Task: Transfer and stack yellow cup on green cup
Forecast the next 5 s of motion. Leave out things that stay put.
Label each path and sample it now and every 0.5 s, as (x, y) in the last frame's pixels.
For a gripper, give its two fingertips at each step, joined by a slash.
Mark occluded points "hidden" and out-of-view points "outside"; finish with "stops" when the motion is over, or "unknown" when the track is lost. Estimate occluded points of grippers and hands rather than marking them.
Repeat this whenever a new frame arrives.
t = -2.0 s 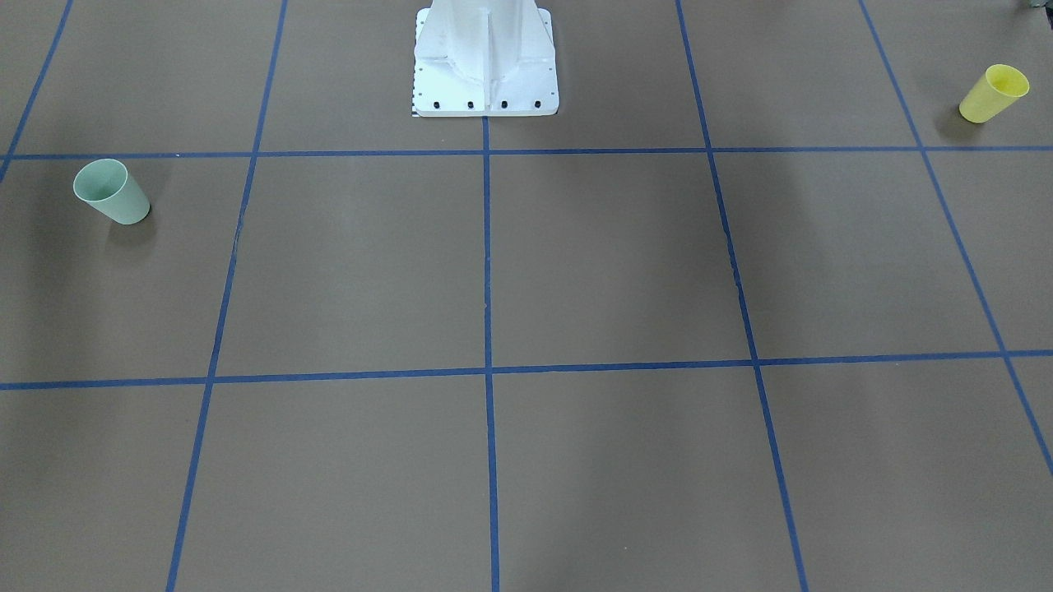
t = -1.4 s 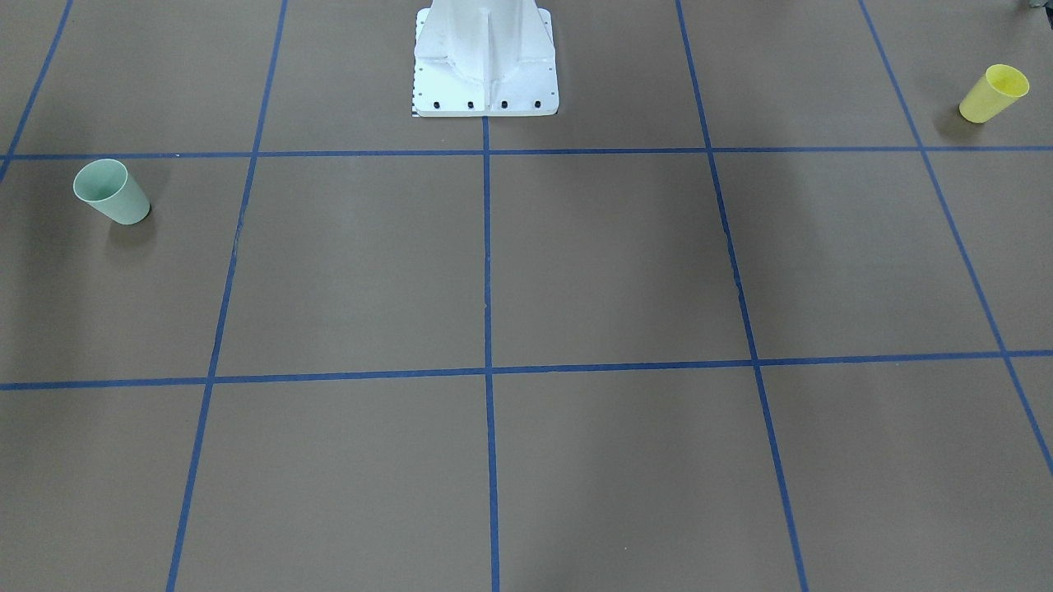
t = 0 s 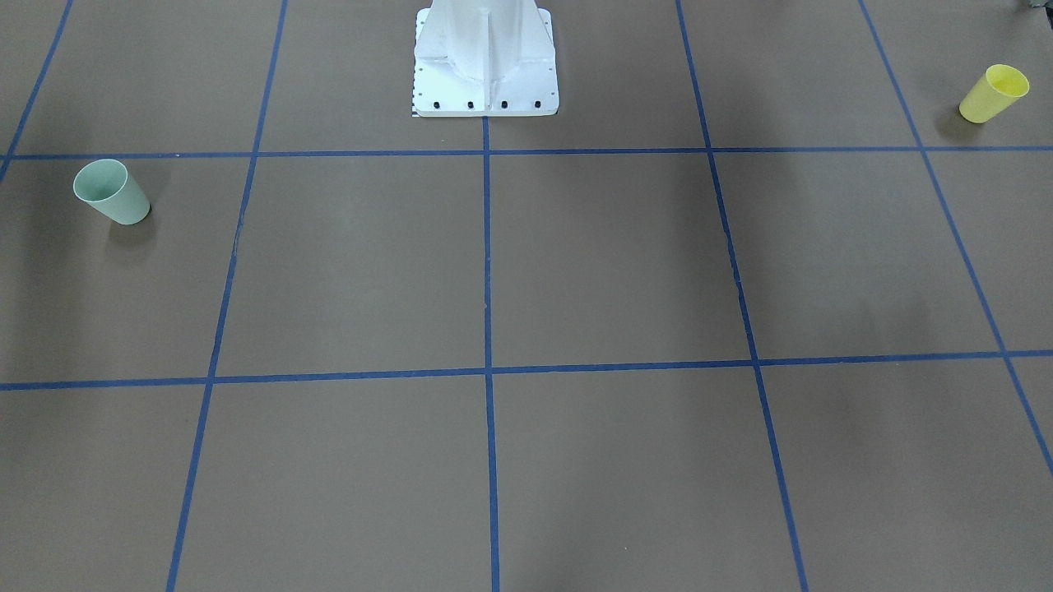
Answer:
robot's left gripper: outside outside outside outside outside/(1020, 203) (1022, 175)/(996, 221) (1007, 141)/(1001, 191) (982, 101)/(998, 146) (973, 84)/(999, 123) (967, 78)/(994, 114) (977, 77)/(1005, 112)

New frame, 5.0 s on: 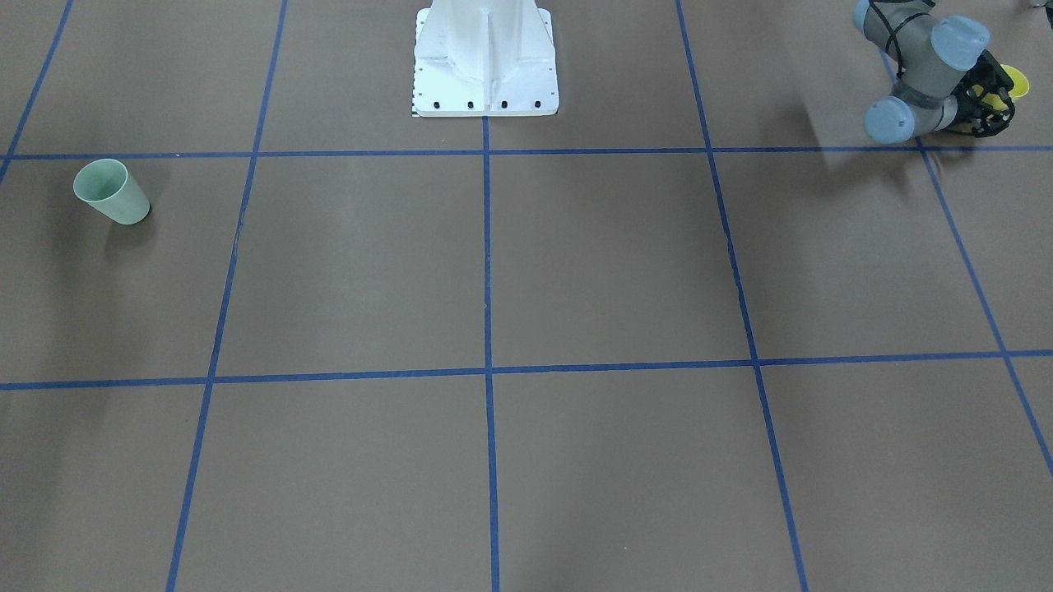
yellow cup: (994, 94) hidden hidden hidden hidden (1025, 331) (928, 334) (752, 341) (591, 343) (544, 311) (504, 282)
robot's left gripper: (978, 77)/(1006, 112) (989, 79)/(1011, 106) (1012, 69)/(1032, 95) outside outside outside (962, 393)/(921, 409) (794, 429)/(746, 427) (597, 371)/(554, 350) (534, 333)/(502, 301) (504, 315)/(475, 284)
robot's right gripper: (0, 266)/outside (1, 264)/outside (2, 263)/outside (3, 265)/outside (3, 267)/outside (9, 278)/outside (79, 304)/(9, 320) (182, 321)/(111, 330) (278, 310)/(208, 316) (361, 294)/(297, 300) (405, 279)/(343, 286)

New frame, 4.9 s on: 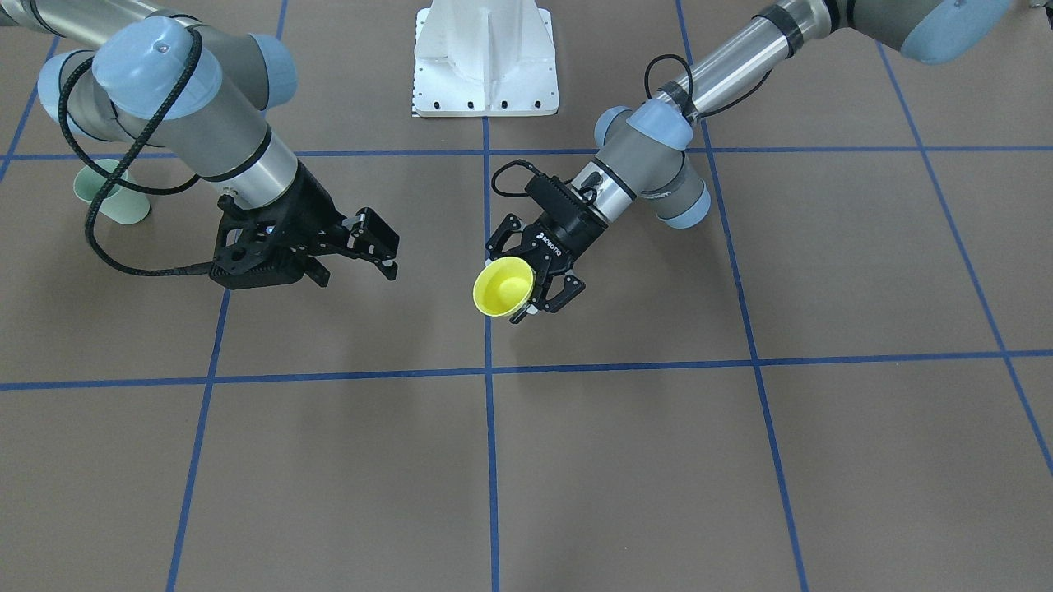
yellow cup: (507, 285) (490, 274) (474, 263) (463, 254) (464, 253) (464, 251) stops
robot's left gripper: (510, 320)/(481, 288) (482, 297)/(452, 267) (469, 292)/(439, 261) (468, 291)/(436, 261) (470, 289)/(438, 261) stops
robot's right gripper: (398, 281)/(335, 287) (434, 270)/(371, 278) (452, 258)/(394, 265) (450, 252)/(403, 258) (450, 248)/(410, 251) (458, 250)/(418, 250) (466, 258)/(428, 257) (462, 261)/(436, 260) (455, 261)/(437, 260) stops

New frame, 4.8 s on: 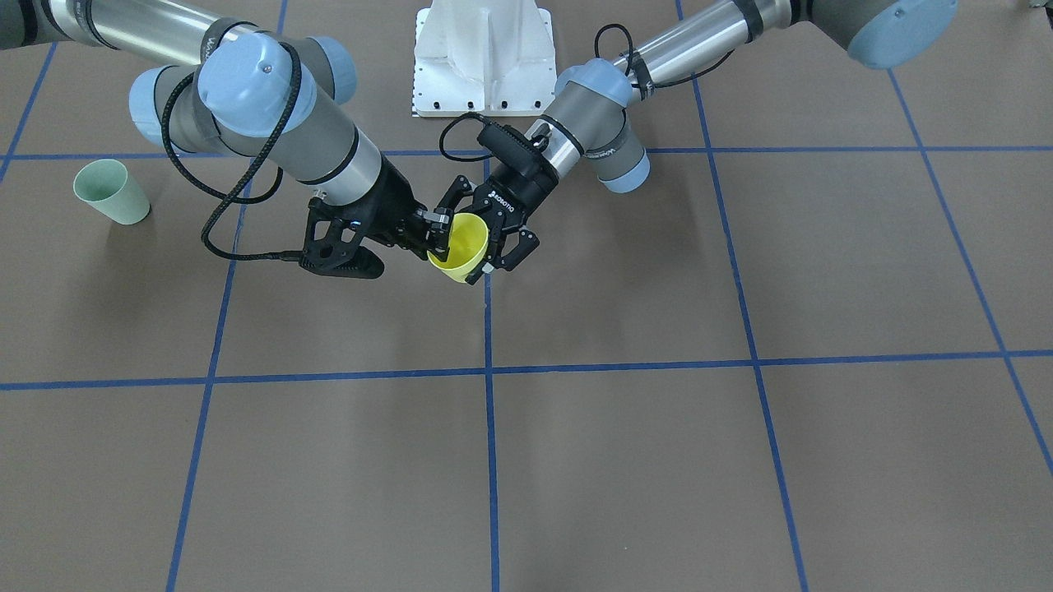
yellow cup: (462, 245) (456, 245) (449, 245) (393, 257) (264, 277) (169, 253) (105, 204) (41, 155) (56, 154) (77, 158) (86, 168)
robot's left gripper: (466, 281)/(434, 252) (469, 280)/(431, 247) (468, 276)/(423, 236) (467, 271)/(421, 231) (480, 280)/(431, 242) (587, 381)/(522, 356) (697, 461)/(627, 446) (793, 468)/(720, 463) (821, 457)/(750, 454) stops
robot's right gripper: (452, 261)/(436, 260) (448, 258)/(443, 258) (434, 254)/(430, 253) (374, 262)/(372, 262) (238, 285)/(236, 284) (67, 264)/(65, 264) (5, 189)/(3, 189) (3, 157)/(0, 157) (38, 164)/(35, 164) (50, 165)/(47, 166) (48, 167)/(46, 167)

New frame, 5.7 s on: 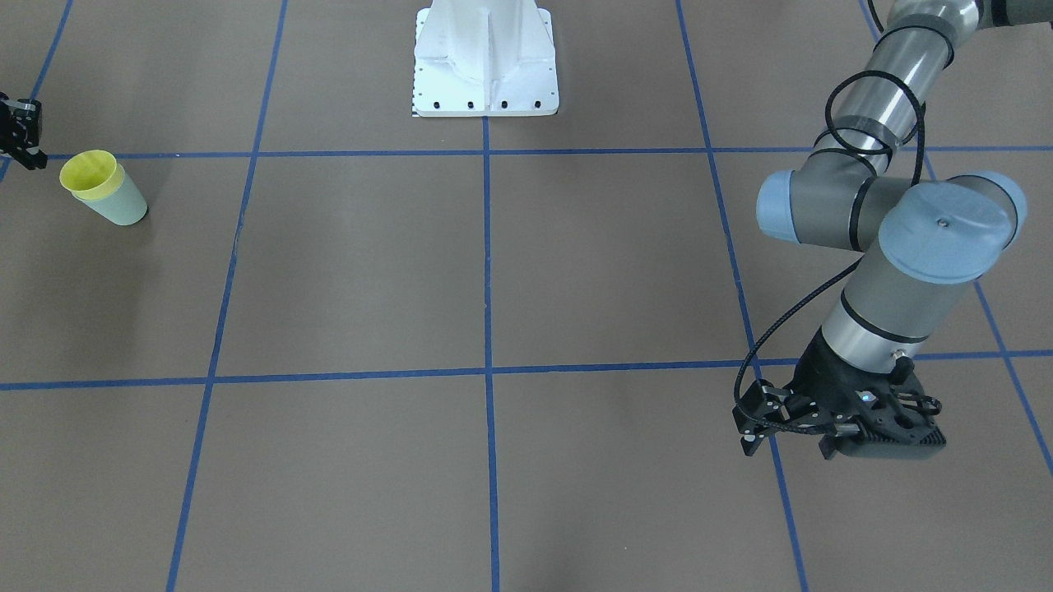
robot's left gripper: (820, 452)/(749, 448) (824, 446)/(753, 442) (895, 431)/(821, 429) (979, 337)/(912, 326) (974, 237)/(908, 227) (1008, 228)/(941, 216) outside/(1006, 213) outside/(1020, 208) outside/(1022, 203) outside/(1021, 192) outside/(1023, 188)
robot's right gripper: (53, 168)/(44, 170) (71, 163)/(22, 171) (31, 227)/outside (3, 278)/outside outside outside outside outside outside outside outside

